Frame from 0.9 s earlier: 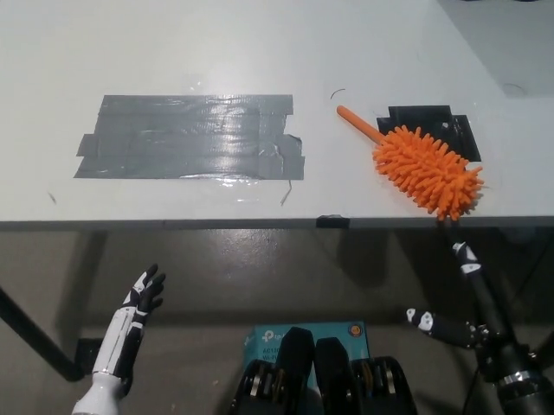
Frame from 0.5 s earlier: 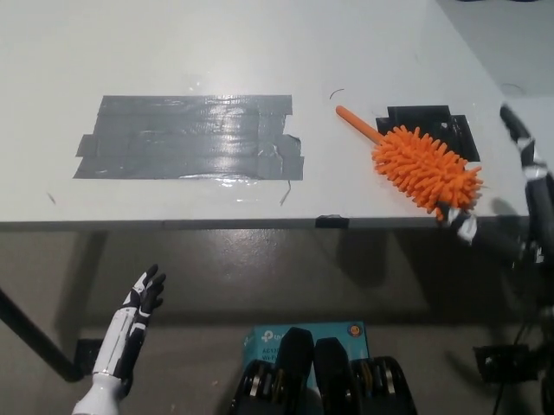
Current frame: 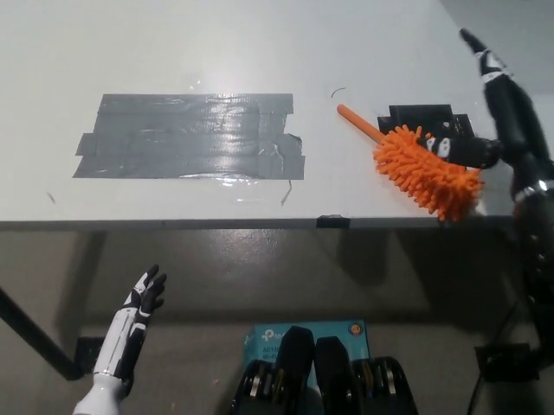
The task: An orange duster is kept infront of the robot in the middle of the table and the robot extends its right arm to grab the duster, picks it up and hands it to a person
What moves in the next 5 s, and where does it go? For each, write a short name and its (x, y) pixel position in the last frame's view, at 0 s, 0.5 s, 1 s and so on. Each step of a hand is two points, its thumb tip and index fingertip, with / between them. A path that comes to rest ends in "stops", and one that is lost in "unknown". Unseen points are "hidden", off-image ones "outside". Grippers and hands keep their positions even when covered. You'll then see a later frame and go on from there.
orange duster: (419, 166) (419, 166) (417, 165) (413, 163) (413, 164) (424, 154) (421, 155) (389, 148) (364, 115) (356, 112) (338, 13)
left robot hand: (161, 287)/(156, 266) (163, 283)/(158, 261) (163, 282)/(158, 260) (164, 279)/(159, 258) (164, 270)/(159, 249) (149, 277)/(158, 250) (163, 273)/(158, 252) (162, 284)/(157, 263) (160, 282)/(155, 260) stops
right robot hand: (420, 141)/(461, 30) (398, 175)/(412, 90) (398, 177)/(412, 107) (390, 174)/(399, 125) (390, 174)/(400, 125) (404, 153)/(435, 119) (409, 131)/(415, 125) (383, 121)/(358, 121) (363, 86)/(332, 80) (353, 83)/(322, 81) (341, 64)/(328, 60)
human hand: outside outside outside outside outside outside outside outside (364, 44)/(332, 51) (344, 57)/(332, 69) outside

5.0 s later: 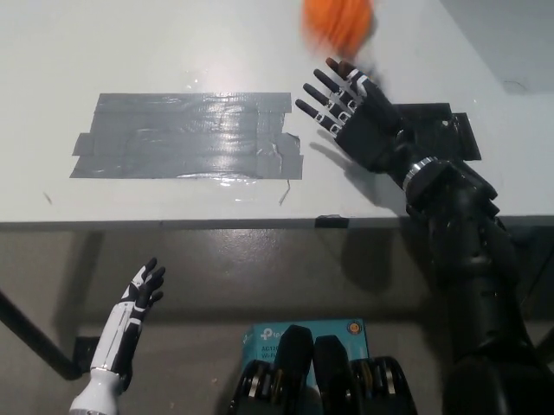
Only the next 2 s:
left robot hand: (160, 280)/(155, 259) (162, 270)/(157, 248) (168, 277)/(157, 251) (174, 281)/(159, 252) (177, 279)/(160, 251)
right robot hand: (341, 64)/(328, 60) (362, 40)/(347, 21) (416, 133)/(415, 94) (441, 206)/(454, 165) (428, 232)/(451, 204)

